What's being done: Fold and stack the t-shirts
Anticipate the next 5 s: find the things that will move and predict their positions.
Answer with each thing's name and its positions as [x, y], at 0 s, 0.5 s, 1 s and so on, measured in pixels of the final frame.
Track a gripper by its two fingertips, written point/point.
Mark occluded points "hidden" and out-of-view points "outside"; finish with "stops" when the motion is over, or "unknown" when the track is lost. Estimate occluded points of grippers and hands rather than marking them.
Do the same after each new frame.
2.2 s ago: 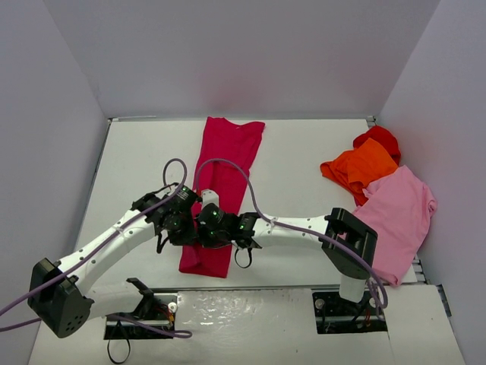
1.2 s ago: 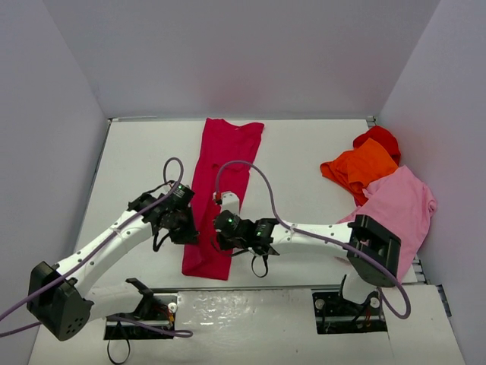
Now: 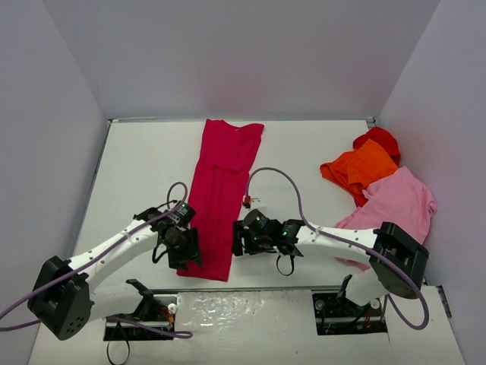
crimson t-shirt: [219, 195] [219, 195] [219, 195] [220, 194] [221, 194] [223, 192] [223, 187] stops
left gripper: [187, 270]/[201, 266] [181, 269]/[198, 266] [171, 267]/[189, 263] [171, 273]/[188, 270] [177, 272]/[190, 269] [189, 254]/[193, 252] [193, 236]/[196, 234] [195, 230]/[199, 228] [197, 232]/[201, 230] [196, 235]/[200, 232] [193, 235]/[196, 232]
right gripper: [234, 255]/[249, 255] [228, 268]/[244, 266] [221, 268]/[238, 268] [219, 269]/[237, 268] [230, 267]/[244, 266] [260, 234]/[264, 236] [246, 219]/[254, 219] [228, 218]/[242, 216] [221, 246]/[239, 238] [218, 265]/[241, 249] [211, 269]/[237, 251]

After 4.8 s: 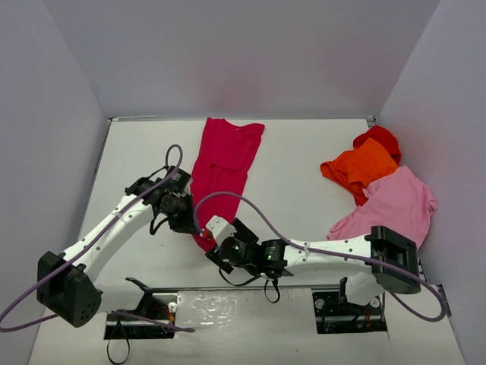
crimson t-shirt: [222, 184] [221, 185] [221, 185] [221, 185] [221, 185] [220, 186] [222, 186] [226, 189] [229, 205] [230, 213] [230, 215]
left gripper: [195, 233]/[199, 231] [190, 236]/[194, 233] [189, 240]/[192, 238] [188, 240]/[191, 238] [187, 238]/[190, 235] [186, 236]/[190, 233] [187, 238]/[190, 236] [188, 244]/[191, 242] [185, 261]/[188, 258] [187, 260]/[190, 257] [199, 237]/[202, 235]
right gripper: [216, 262]/[241, 245] [205, 276]/[232, 257] [228, 260]/[242, 251] [228, 263]/[240, 255] [225, 265]/[239, 259] [225, 264]/[235, 262] [231, 259]/[235, 261] [238, 253]/[242, 257] [245, 267]/[249, 271] [248, 258]/[251, 261] [248, 222]/[251, 225]

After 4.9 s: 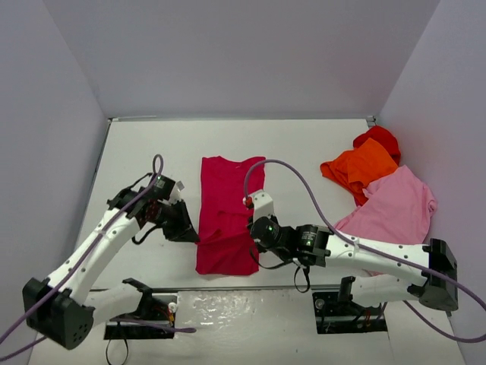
crimson t-shirt: [230, 216] [232, 212] [233, 207] [234, 203] stops
left gripper: [197, 243]/[200, 240] [210, 215]/[213, 213] [217, 196]/[221, 194] [217, 191]/[220, 189] [206, 195]/[219, 189] [197, 196]/[220, 187] [200, 224]/[224, 212] [201, 252]/[224, 239] [194, 253]/[218, 242] [185, 250]/[212, 241] [182, 254]/[210, 246]
right gripper: [248, 227]/[251, 230] [247, 205]/[250, 207] [250, 192]/[253, 194] [248, 183]/[252, 185] [241, 177]/[260, 170] [245, 169]/[274, 158] [252, 206]/[280, 202] [249, 256]/[276, 255] [242, 260]/[270, 251] [232, 250]/[252, 258] [226, 245]/[236, 270]

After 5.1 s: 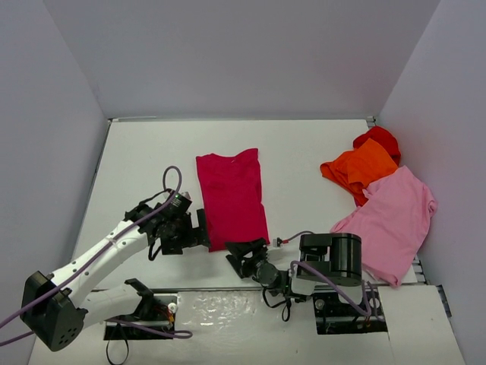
crimson t-shirt: [232, 200] [232, 200] [232, 200] [232, 200] [233, 203] [236, 211] [239, 211] [240, 201] [237, 193] [231, 188] [229, 186]
left gripper: [182, 254]/[210, 246] [184, 252]/[211, 244] [185, 250]/[213, 243] [184, 250]/[212, 244] [184, 251]/[212, 245] [185, 251]/[214, 245] [187, 249]/[215, 245] [188, 249]/[216, 244] [190, 248]/[218, 243] [192, 247]/[220, 242] [193, 250]/[221, 244]
right gripper: [226, 244]/[235, 269] [232, 246]/[248, 247] [235, 246]/[255, 234] [240, 240]/[257, 230] [252, 238]/[262, 232] [265, 240]/[268, 237] [266, 221]/[270, 219] [260, 193]/[264, 192] [242, 170]/[246, 168] [223, 157]/[227, 156] [222, 155]/[246, 154]

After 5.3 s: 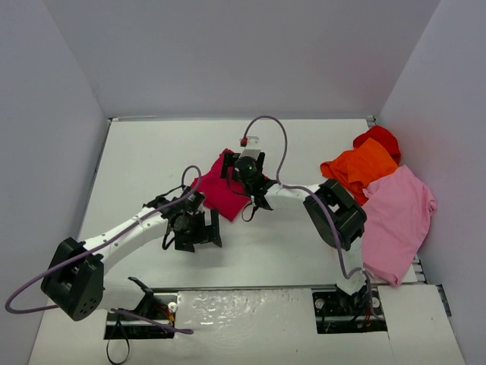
crimson t-shirt: [229, 186] [229, 186] [229, 187] [236, 202] [245, 218] [250, 228] stops
left gripper: [194, 252]/[222, 246] [187, 219]/[211, 211] [181, 221]/[205, 214] [180, 222]/[203, 216] [184, 225]/[208, 218] [192, 230]/[217, 220] [207, 225]/[231, 218] [227, 224]/[247, 219] [236, 238]/[241, 235] [235, 241]/[239, 239] [231, 246]/[235, 243]
right gripper: [225, 155]/[263, 154] [238, 153]/[262, 153] [229, 173]/[235, 173] [233, 199]/[237, 202] [241, 207]/[250, 208] [241, 200]/[261, 198] [241, 203]/[261, 203] [250, 204]/[265, 205] [258, 205]/[264, 207] [248, 204]/[252, 206] [247, 201]/[252, 203]

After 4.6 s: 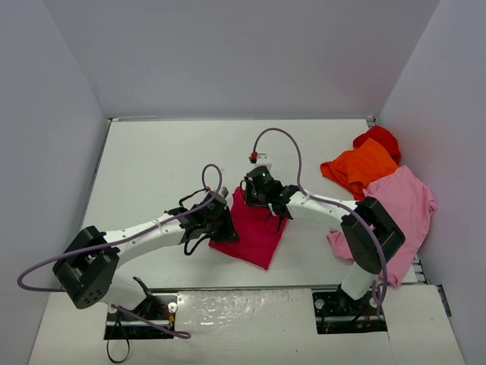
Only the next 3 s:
left gripper: [234, 242]/[238, 240] [229, 247]/[234, 245] [232, 248]/[236, 246] [235, 248]/[239, 245] [236, 247]/[245, 244] [227, 243]/[249, 241] [149, 203]/[182, 209]
right gripper: [246, 202]/[251, 205] [248, 200]/[252, 202] [246, 204]/[250, 206] [245, 204]/[250, 207] [243, 200]/[254, 202] [243, 185]/[264, 186] [301, 180]/[321, 188]

